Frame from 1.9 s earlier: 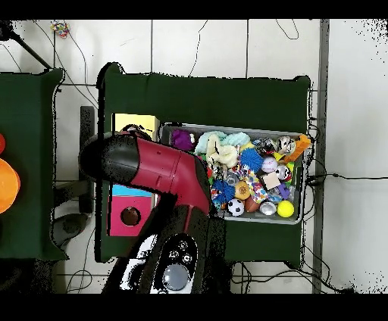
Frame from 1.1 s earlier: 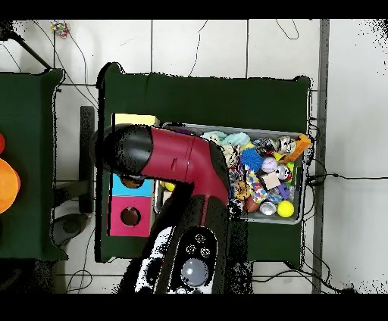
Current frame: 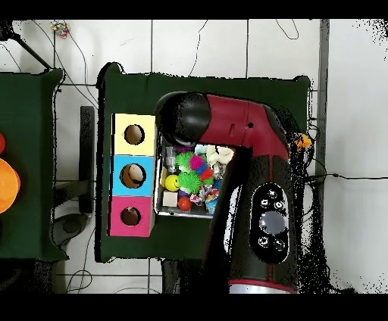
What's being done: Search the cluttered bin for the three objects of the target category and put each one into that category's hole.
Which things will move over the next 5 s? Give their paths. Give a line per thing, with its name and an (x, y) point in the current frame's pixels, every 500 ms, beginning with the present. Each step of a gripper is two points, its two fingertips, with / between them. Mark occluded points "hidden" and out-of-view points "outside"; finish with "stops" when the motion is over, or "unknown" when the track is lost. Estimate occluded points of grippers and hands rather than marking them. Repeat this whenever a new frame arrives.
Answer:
gripper: (195, 118)/(208, 125) (205, 110)/(217, 116) (211, 111)/(223, 115) (220, 110)/(233, 114) (233, 114)/(245, 117) (237, 119)/(249, 122) (240, 126)/(252, 128) (241, 130)/(253, 132) (240, 135)/(251, 137) (237, 139)/(248, 141) (237, 139)/(248, 141)

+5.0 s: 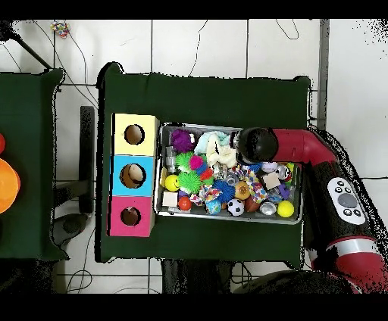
light blue cloth: (222, 143) (222, 143) (220, 143) (220, 143) (220, 143) (219, 143) (215, 143) (212, 144) (210, 147) (207, 150) (208, 150)
cream cloth: (221, 152) (221, 152) (220, 152) (220, 152) (220, 152) (220, 152) (217, 152) (215, 155) (216, 159) (221, 161) (223, 160)
gripper: (237, 140)/(249, 141) (240, 141)/(251, 142) (234, 146)/(245, 147) (234, 146)/(245, 147) (234, 143)/(245, 144) (234, 142)/(242, 142) (231, 144)/(231, 144) (225, 149)/(225, 149) (215, 160)/(215, 160) (200, 168)/(200, 168) (199, 170)/(205, 170)

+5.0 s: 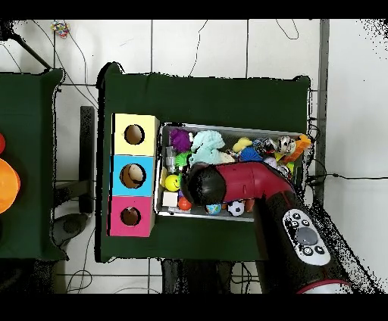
gripper: (201, 170)/(202, 170) (197, 171)/(209, 171) (196, 177)/(209, 178) (199, 188)/(212, 189) (202, 180)/(215, 182) (207, 162)/(219, 164) (211, 148)/(224, 150) (215, 138)/(227, 140) (223, 133)/(235, 136) (235, 137)/(246, 140) (239, 142)/(249, 145)

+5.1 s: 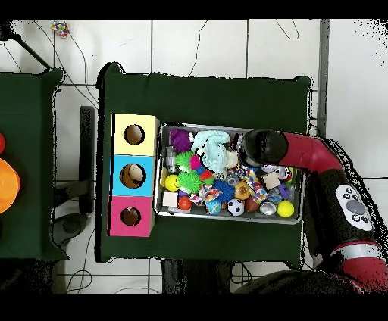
yellow toy duck: hidden hidden hidden hidden hidden hidden hidden hidden (235, 136) (227, 137) hidden
gripper: (238, 143)/(249, 146) (234, 144)/(245, 146) (234, 143)/(244, 145) (235, 141)/(246, 142) (237, 142)/(245, 142) (242, 142)/(243, 142) (242, 142)/(242, 142) (243, 136)/(243, 136) (237, 135)/(237, 135) (216, 144)/(216, 144) (193, 159)/(193, 159)

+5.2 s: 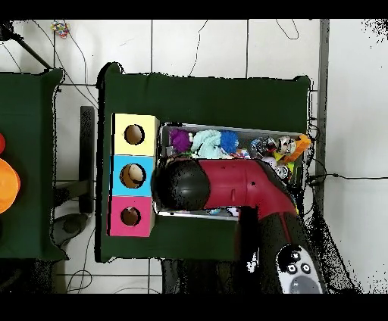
yellow toy duck: hidden hidden hidden hidden hidden (154, 177) (156, 179) (152, 191) (144, 204) (136, 209) (132, 213)
gripper: (185, 164)/(185, 164) (171, 171)/(171, 171) (171, 172)/(171, 172) (171, 177)/(171, 177) (161, 181)/(161, 181) (158, 178)/(158, 178) (157, 179)/(157, 179) (150, 196)/(150, 196) (144, 207)/(144, 207) (135, 211)/(136, 211) (132, 215)/(132, 215)

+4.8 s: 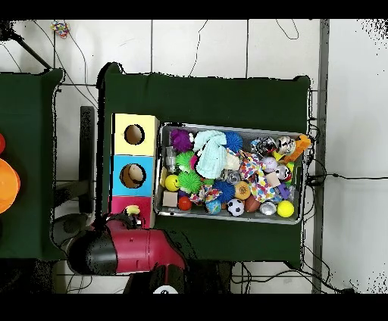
yellow toy duck: (132, 211) (133, 214) (139, 214) (139, 214) (139, 214) (139, 212) (140, 212) hidden hidden hidden (137, 212)
gripper: (132, 213)/(132, 213) (133, 216)/(133, 216) (140, 215)/(140, 215) (139, 215)/(139, 215) (139, 215)/(139, 215) (131, 212)/(143, 213) (135, 208)/(148, 210) (142, 206)/(154, 208) (142, 204)/(154, 207) (139, 206)/(152, 208) (136, 209)/(146, 211)

